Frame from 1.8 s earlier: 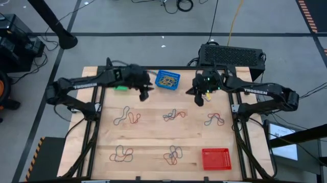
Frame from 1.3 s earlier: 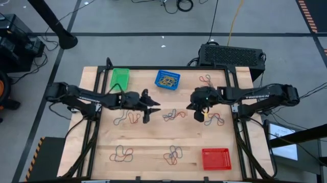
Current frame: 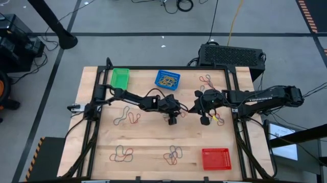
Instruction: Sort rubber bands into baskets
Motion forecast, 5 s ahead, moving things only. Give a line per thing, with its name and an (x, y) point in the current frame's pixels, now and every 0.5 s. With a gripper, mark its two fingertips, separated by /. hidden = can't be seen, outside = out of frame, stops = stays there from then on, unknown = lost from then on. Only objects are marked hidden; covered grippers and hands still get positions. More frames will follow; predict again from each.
red rubber band: (175, 116) (175, 116) (177, 115) (174, 114) (161, 105) hidden hidden hidden hidden (120, 81) hidden
robot's left gripper: (181, 109)/(181, 113) (179, 113)/(179, 117) (180, 114)/(180, 114) (173, 114)/(173, 114) (154, 98)/(154, 98) (128, 76)/(128, 76) (118, 75)/(118, 75) (117, 74)/(117, 74) (116, 75)/(118, 77) (118, 75)/(121, 77) (134, 93)/(135, 97)
robot's right gripper: (188, 112)/(188, 112) (188, 112)/(188, 112) (188, 112)/(188, 112) (189, 112)/(189, 112) (189, 111)/(189, 111) (189, 111)/(189, 111) (189, 111)/(189, 111) (185, 107)/(185, 107) (181, 96)/(181, 96) (181, 92)/(181, 92) (181, 93)/(181, 93)

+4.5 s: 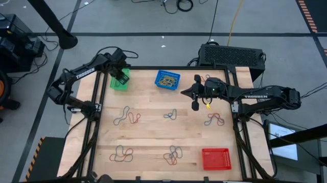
red rubber band: (208, 84) (208, 84) (208, 84) (208, 84) (208, 84) (208, 84) (208, 84) (210, 83) (206, 83) (191, 93) (186, 96)
robot's left gripper: (118, 75)/(121, 77) (134, 93)/(135, 97) (146, 100)/(146, 104) (146, 89)/(146, 92) (149, 90)/(150, 94) (150, 91)/(150, 95) (150, 92)/(150, 96) (151, 92)/(151, 96) (157, 92)/(157, 96) (171, 91)/(171, 99) (183, 94)/(183, 103)
robot's right gripper: (181, 92)/(181, 92) (181, 93)/(181, 93) (193, 90)/(193, 90) (211, 84)/(211, 84) (211, 89)/(213, 86) (213, 89)/(216, 86) (213, 88)/(213, 88) (213, 75)/(213, 75) (205, 78)/(205, 78) (193, 89)/(193, 89) (186, 98)/(186, 98)

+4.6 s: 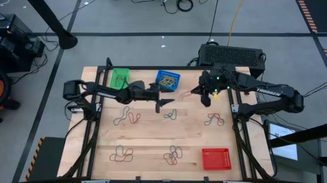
red rubber band: (188, 95) (186, 97) (184, 98) (182, 100) (180, 101) (166, 91) (143, 84) (120, 78) (119, 80) (120, 82) hidden
robot's left gripper: (174, 91)/(174, 100) (185, 96)/(184, 105) (185, 97)/(184, 105) (185, 97)/(185, 103) (185, 100)/(185, 100) (171, 93)/(171, 93) (138, 80)/(138, 80) (123, 70)/(123, 70) (119, 73)/(119, 73) (117, 74)/(120, 76) (119, 83)/(122, 85)
robot's right gripper: (191, 92)/(191, 92) (185, 98)/(185, 98) (184, 97)/(184, 97) (183, 97)/(183, 97) (183, 97)/(183, 96) (185, 97)/(186, 91) (186, 98)/(187, 92) stops

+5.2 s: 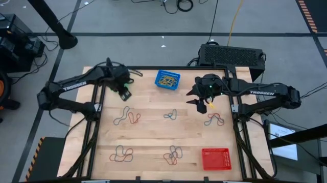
robot's left gripper: (124, 89)/(127, 92) (129, 119)/(130, 123) (130, 144)/(130, 148) (129, 147)/(128, 151) (126, 149)/(127, 153) (125, 150)/(125, 154) (127, 150)/(128, 154) (128, 151)/(128, 151) (129, 143)/(129, 143) (128, 124)/(128, 124) (127, 86)/(127, 86)
robot's right gripper: (187, 102)/(186, 96) (184, 113)/(182, 106) (182, 126)/(180, 119) (182, 129)/(179, 122) (182, 129)/(179, 122) (182, 129)/(179, 122) (183, 129)/(179, 122) (183, 129)/(179, 122) (182, 129)/(179, 122) (182, 127)/(179, 120) (182, 110)/(179, 103)

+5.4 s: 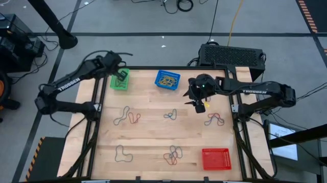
red rubber band: (217, 119) (217, 119) (217, 119) (217, 119) (217, 119) (217, 119) (217, 119) (217, 119) (217, 119) (215, 117) (207, 115)
robot's left gripper: (117, 67)/(117, 67) (115, 70)/(115, 70) (116, 74)/(116, 74) (114, 73)/(116, 74) (130, 77)/(132, 79) (151, 84)/(152, 87) (159, 94)/(159, 97) (161, 96)/(161, 99) (161, 96)/(161, 99) (161, 96)/(161, 99) (162, 101)/(161, 104)
robot's right gripper: (185, 103)/(183, 96) (186, 96)/(185, 89) (188, 95)/(187, 89) (193, 93)/(193, 87) (197, 96)/(197, 90) (206, 106)/(208, 101) (207, 113)/(210, 108) (212, 114)/(216, 110) (215, 115)/(219, 112) (216, 116)/(217, 115) (207, 105)/(207, 105)

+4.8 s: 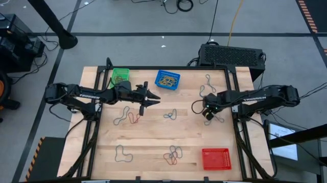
red rubber band: (213, 116) (200, 113) (187, 111) (184, 112) (183, 112) (181, 109) (174, 103) hidden hidden hidden hidden
robot's left gripper: (161, 99)/(160, 102) (167, 101)/(166, 104) (177, 103)/(176, 107) (180, 105)/(179, 109) (180, 106)/(179, 108) (179, 107)/(179, 107) (172, 97)/(172, 97) (137, 76)/(137, 76) (119, 74)/(119, 74) (115, 75)/(115, 76) (116, 75)/(117, 76)
robot's right gripper: (212, 109)/(212, 109) (196, 104)/(196, 104) (185, 106)/(185, 106) (185, 108)/(185, 108) (185, 108)/(185, 108) (185, 110)/(185, 110) (185, 112)/(186, 108) (183, 110)/(183, 104) (183, 106)/(183, 101) stops

